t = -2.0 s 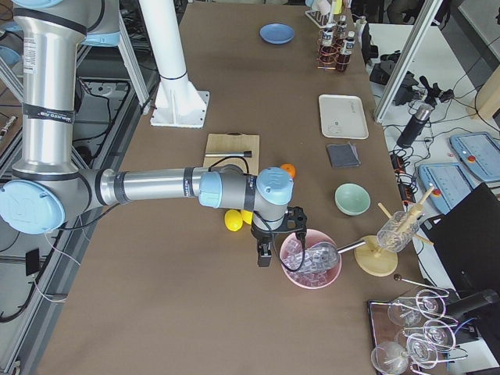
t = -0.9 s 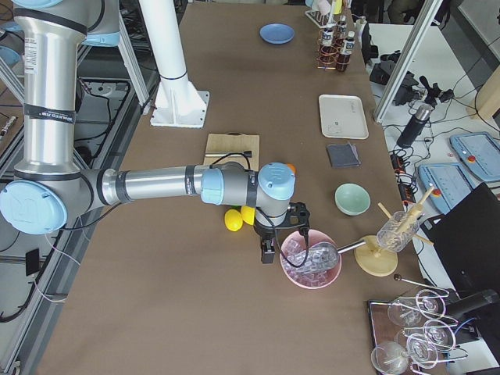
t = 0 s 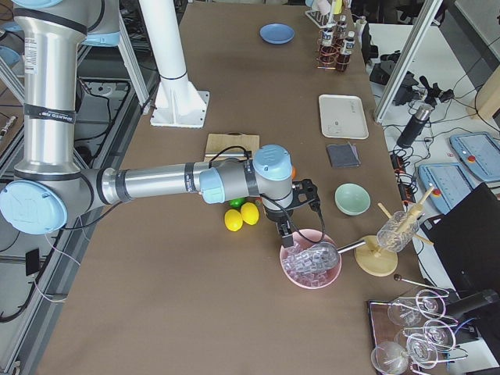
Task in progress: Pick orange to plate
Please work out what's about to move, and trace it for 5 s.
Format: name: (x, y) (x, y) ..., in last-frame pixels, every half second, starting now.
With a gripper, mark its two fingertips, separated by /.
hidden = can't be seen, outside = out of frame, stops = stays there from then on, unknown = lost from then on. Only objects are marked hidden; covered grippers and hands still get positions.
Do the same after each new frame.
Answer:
blue plate: (277, 34) (277, 34) (277, 34) (277, 34) (277, 34) (277, 34) (281, 36) (286, 40) (287, 53) (283, 76) (280, 99)
left gripper: (288, 246)/(286, 237) (290, 231)/(287, 222) (291, 217)/(288, 208) stops
right gripper: outside outside (279, 10)/(278, 7) (276, 21)/(276, 18) (277, 24)/(277, 21) (277, 27)/(277, 24) (281, 30)/(280, 27) (285, 32)/(284, 30) (285, 45)/(284, 42) (281, 66)/(280, 64) (277, 88)/(276, 85)

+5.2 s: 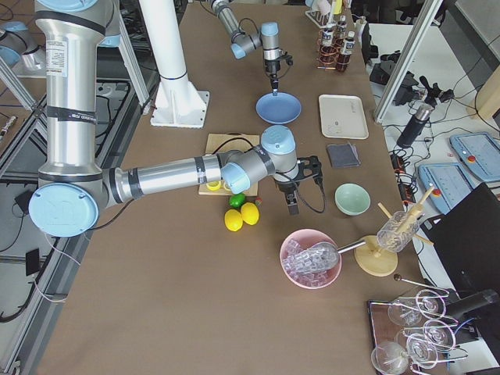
orange: hidden (287, 172) (287, 172) (287, 172) (287, 172) (287, 171) (287, 170) (284, 155) (281, 132) (277, 109) (277, 106)
left gripper: (295, 214)/(291, 205) (298, 201)/(295, 192) (299, 189)/(297, 181) (298, 179)/(296, 170) (297, 172)/(294, 163) (292, 173)/(291, 164) (288, 175)/(287, 165) (284, 160)/(284, 151) (279, 137)/(281, 129) (274, 114)/(278, 106) (273, 110)/(277, 103)
right gripper: (275, 96)/(275, 93) (284, 81)/(281, 77) outside outside outside outside outside outside outside outside outside

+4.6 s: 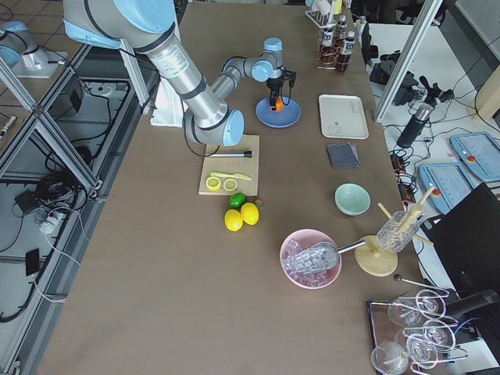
left gripper: (273, 109)/(277, 102) (273, 111)/(277, 103) (277, 119)/(281, 112) (292, 143)/(296, 137) (306, 167)/(311, 163) (307, 200)/(311, 195) (286, 247)/(288, 238) (267, 289)/(266, 278) (265, 285)/(266, 274) (268, 280)/(268, 269) (271, 275)/(271, 265)

